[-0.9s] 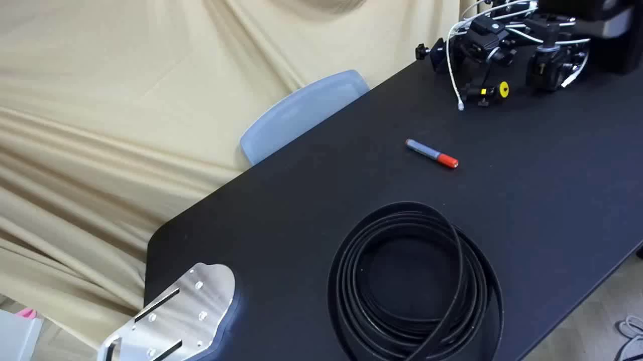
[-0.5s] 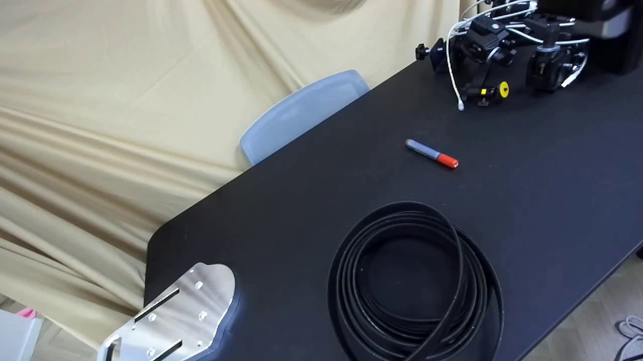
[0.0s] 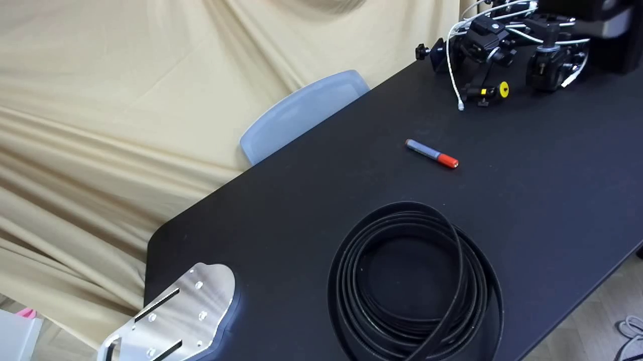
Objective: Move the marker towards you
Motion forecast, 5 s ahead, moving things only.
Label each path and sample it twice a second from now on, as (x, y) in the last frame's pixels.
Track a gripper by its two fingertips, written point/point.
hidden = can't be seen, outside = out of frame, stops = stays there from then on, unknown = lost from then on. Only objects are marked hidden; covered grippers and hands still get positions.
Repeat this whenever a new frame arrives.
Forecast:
grey marker with red cap: (432, 153) (432, 153) (432, 153) (432, 153) (432, 153) (432, 153) (432, 153) (432, 153) (432, 153) (433, 152) (436, 136)
gripper: outside/(618, 59) outside/(536, 27) (559, 1)/(488, 40) (505, 28)/(456, 62) (496, 47)/(454, 79) (468, 89)/(437, 115) (437, 119)/(409, 144) (433, 136)/(407, 159) (428, 145)/(416, 155) (427, 145)/(420, 150) (426, 130)/(419, 135)

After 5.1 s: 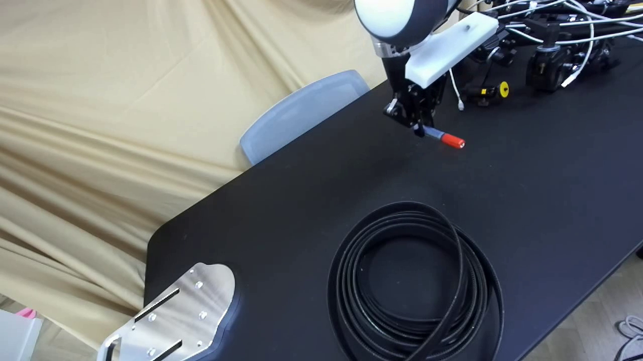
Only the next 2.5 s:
grey marker with red cap: (436, 133) (481, 141) (524, 164) (518, 168) (512, 172) (507, 174)
gripper: (428, 127)/(421, 133) (466, 133)/(458, 140) (508, 153)/(497, 159) (508, 157)/(496, 161) (514, 162)/(490, 166) (524, 152)/(473, 161)

